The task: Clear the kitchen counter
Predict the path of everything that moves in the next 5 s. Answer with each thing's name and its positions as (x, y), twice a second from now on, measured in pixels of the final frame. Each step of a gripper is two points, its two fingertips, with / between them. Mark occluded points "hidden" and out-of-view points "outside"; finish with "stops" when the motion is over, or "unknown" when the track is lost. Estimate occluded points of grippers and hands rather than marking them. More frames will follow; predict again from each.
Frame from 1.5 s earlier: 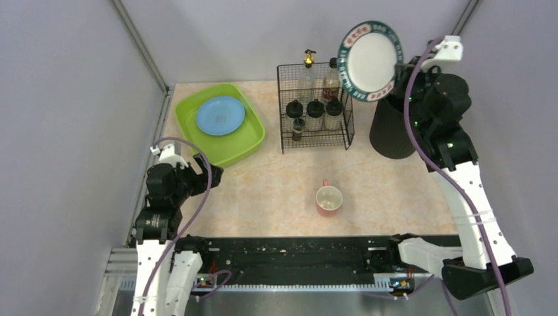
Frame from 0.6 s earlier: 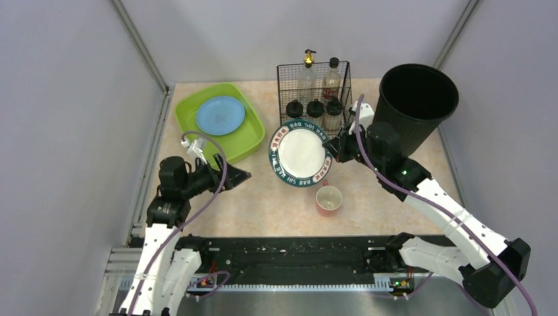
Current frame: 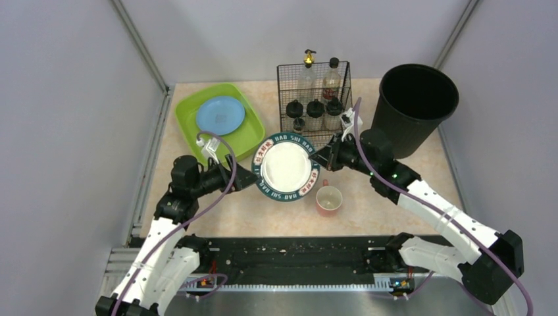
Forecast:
white plate with green patterned rim: (286, 167) (281, 170) (276, 173) (274, 174) (269, 166) (255, 141) (233, 118) (219, 111) stops
robot's left gripper: (250, 179)/(261, 176) (254, 178)/(262, 176) (256, 178)/(260, 177) (259, 178)/(259, 178) (253, 173)/(254, 173) (242, 148)/(243, 148) (221, 130)/(222, 129) (212, 123)/(213, 122) (211, 119)/(211, 118) (214, 124)/(214, 123) (214, 120)/(214, 119)
robot's right gripper: (310, 155)/(311, 155) (298, 159)/(298, 158) (297, 161)/(298, 161) (297, 162)/(301, 162) (311, 156)/(321, 153) (322, 167)/(333, 164) (327, 175)/(338, 171) (330, 182)/(340, 178) (330, 187)/(341, 182) stops

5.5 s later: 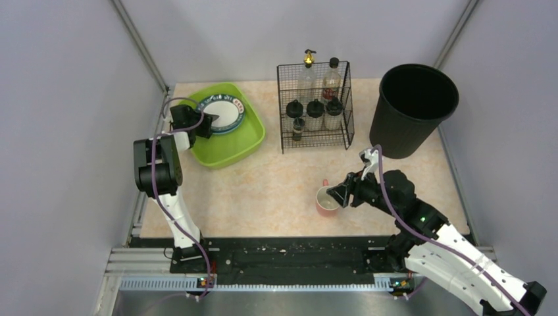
robot's left gripper: (215, 126)/(217, 116) (214, 130)/(217, 119) (212, 130)/(216, 119) (225, 145)/(232, 137) (245, 157)/(254, 153) (272, 178)/(282, 178) (297, 190)/(308, 193) (311, 188)/(322, 192) (318, 191)/(328, 195) (317, 193)/(322, 195) (312, 191)/(314, 192)
robot's right gripper: (328, 190)/(338, 185) (327, 190)/(338, 185) (328, 193)/(339, 189) (333, 189)/(346, 185) (338, 190)/(352, 187) (340, 187)/(356, 186) (341, 186)/(357, 186) (346, 183)/(363, 185) stops

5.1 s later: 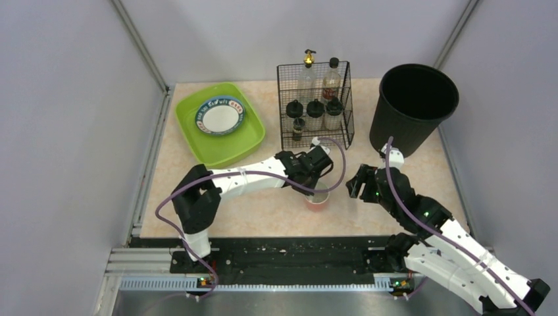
pink mug: (317, 197) (291, 169) (266, 154) (241, 140) (238, 136) (242, 134) stops
robot's left gripper: (306, 189)/(308, 190) (278, 164)/(280, 164) (238, 139)/(240, 139) (223, 139)/(225, 138) (225, 134)/(227, 133) (229, 130)/(231, 130) (233, 135)/(235, 135) (230, 133)/(237, 132) (225, 130)/(237, 127) (220, 135)/(244, 131) (222, 144)/(246, 141)
robot's right gripper: (348, 183)/(365, 185) (346, 185)/(363, 187) (339, 185)/(354, 186) (335, 187)/(350, 187) (334, 189)/(349, 188) (332, 192)/(347, 191) (331, 196)/(345, 195) (329, 196)/(344, 195) (330, 197)/(345, 195) (331, 191)/(351, 190) (335, 186)/(358, 185)

